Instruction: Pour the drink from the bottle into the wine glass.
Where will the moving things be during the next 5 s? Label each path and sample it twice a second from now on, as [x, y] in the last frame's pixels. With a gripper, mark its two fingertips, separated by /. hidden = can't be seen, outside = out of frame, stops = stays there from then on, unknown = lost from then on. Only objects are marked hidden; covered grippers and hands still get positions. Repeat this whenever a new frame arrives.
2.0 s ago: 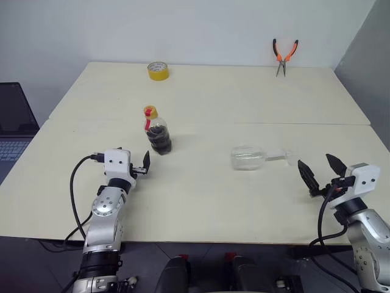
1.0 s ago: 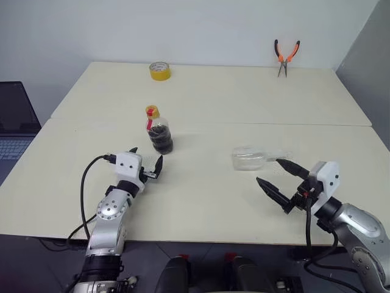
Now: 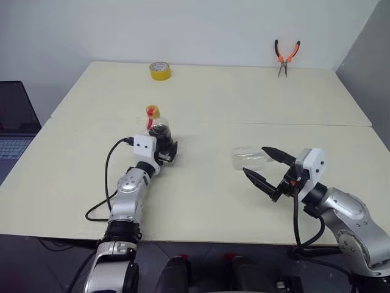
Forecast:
plastic bottle of dark drink: [158, 132] [160, 132] [168, 134] [179, 139] [187, 142] [191, 144] [191, 144] [190, 145] [189, 146] [182, 144] [182, 143]
yellow bottle cap: [151, 112] [154, 111] [165, 114] [180, 120] [191, 124] [196, 126] [196, 126] [195, 128] [194, 129] [186, 126] [185, 125]
left gripper: [152, 134]/[177, 141] [154, 131]/[179, 137] [161, 134]/[180, 139] [171, 139]/[189, 144] [179, 142]/[196, 149] [183, 144]/[200, 151] [183, 144]/[200, 151] [182, 145]/[198, 152] [182, 146]/[197, 153] [175, 144]/[190, 151] [174, 143]/[190, 150]
right gripper: [243, 168]/[261, 148] [243, 167]/[261, 146] [242, 162]/[261, 143] [221, 138]/[244, 123] [193, 131]/[217, 118] [185, 127]/[206, 117] [188, 125]/[199, 120] [188, 129]/[196, 121] [188, 132]/[196, 122] [180, 135]/[203, 118] [178, 129]/[201, 118]

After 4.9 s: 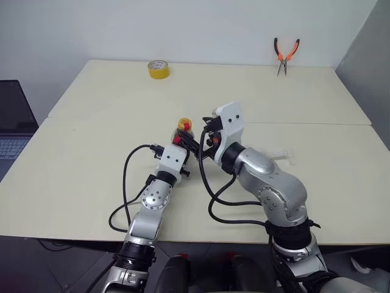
right gripper: [177, 129]/[202, 118] [178, 128]/[197, 120] [179, 128]/[191, 122] [182, 130]/[192, 122] [184, 131]/[193, 121] [184, 137]/[196, 121] [179, 131]/[199, 113] [178, 128]/[200, 112] [182, 126]/[204, 111] [213, 129]/[235, 117] [175, 135]/[196, 115]

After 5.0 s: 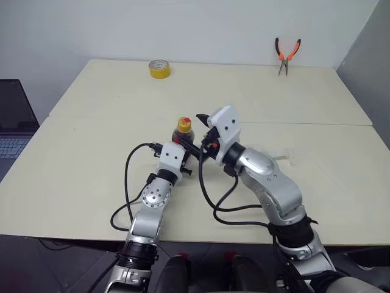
right gripper: [175, 135]/[196, 115] [177, 127]/[199, 110] [191, 125]/[212, 110] [191, 131]/[212, 115] [179, 128]/[200, 112] [180, 127]/[201, 112] [193, 126]/[214, 112] [196, 127]/[217, 113] [184, 125]/[206, 112] [172, 123]/[195, 110] [179, 124]/[201, 111]

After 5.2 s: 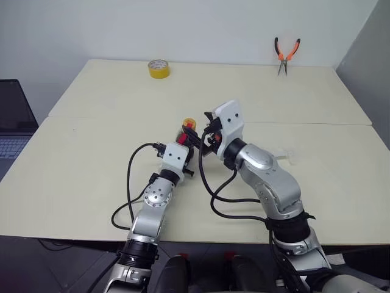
plastic bottle of dark drink: [186, 141] [179, 139] [171, 136] [161, 132] [151, 127] [144, 124] [145, 122] [147, 121] [147, 121] [146, 121] [143, 122]
yellow bottle cap: [189, 125] [221, 123] [261, 120] [294, 133] [296, 160] [297, 162] [297, 162] [297, 162] hidden [294, 161] hidden
clear wine glass: [260, 157] [260, 157] [260, 157] [260, 157] [260, 157] [260, 157] [260, 157] [260, 157] [260, 157] [258, 156] [255, 150]
left gripper: [178, 142]/[194, 148] [171, 140]/[188, 145] [163, 137]/[181, 141] [153, 134]/[171, 136] [143, 127]/[161, 130] [136, 126]/[155, 128] [136, 136]/[159, 138] [135, 146]/[163, 148] [183, 151]/[203, 164] [206, 145]/[223, 164] [208, 146]/[225, 166]
right gripper: [182, 125]/[204, 112] [188, 135]/[209, 121] [194, 145]/[213, 129] [195, 158]/[212, 140] [188, 160]/[205, 141] [190, 160]/[207, 141] [201, 165]/[218, 146] [212, 170]/[228, 151] [265, 161]/[282, 143] [274, 157]/[283, 140] [269, 155]/[275, 140]

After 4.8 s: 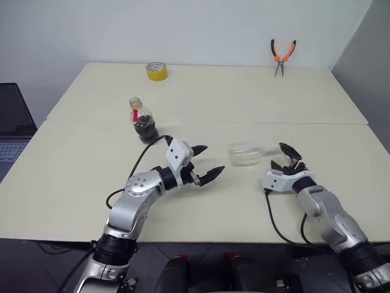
clear wine glass: [257, 153] [253, 147] [246, 141] [235, 140] [223, 140] [226, 140] [229, 140] stops
left gripper: [208, 146]/[225, 166] [209, 146]/[226, 166] [200, 145]/[217, 164] [188, 143]/[203, 164] [176, 142]/[190, 164] [175, 131]/[188, 156] [165, 136]/[181, 155] [148, 142]/[169, 152] [131, 142]/[156, 144] [135, 133]/[157, 135] [138, 123]/[158, 126]
right gripper: [271, 160]/[279, 143] [266, 147]/[269, 136] [254, 140]/[257, 133] [235, 146]/[242, 142] [216, 151]/[227, 151] [212, 154]/[228, 153] [215, 164]/[234, 156] [225, 177]/[244, 161] [230, 185]/[249, 163] [229, 182]/[248, 160] [227, 178]/[246, 157]

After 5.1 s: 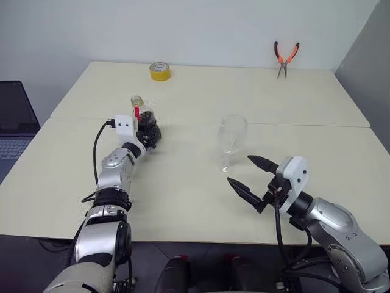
plastic bottle of dark drink: [146, 121] [164, 113] [193, 104] [206, 99] [211, 96] [216, 93] [216, 93] [216, 92] [216, 86] stops
left gripper: [137, 121]/[156, 125] [156, 113]/[174, 119] [184, 100]/[195, 112] [197, 92]/[206, 104] [202, 86]/[210, 95] [208, 79]/[214, 86] [207, 79]/[214, 86] [207, 77]/[213, 84] [206, 71]/[214, 77] stops
right gripper: [227, 177]/[247, 156] [232, 172]/[254, 151] [231, 159]/[255, 140] [229, 152]/[254, 133] [227, 149]/[252, 132] stops

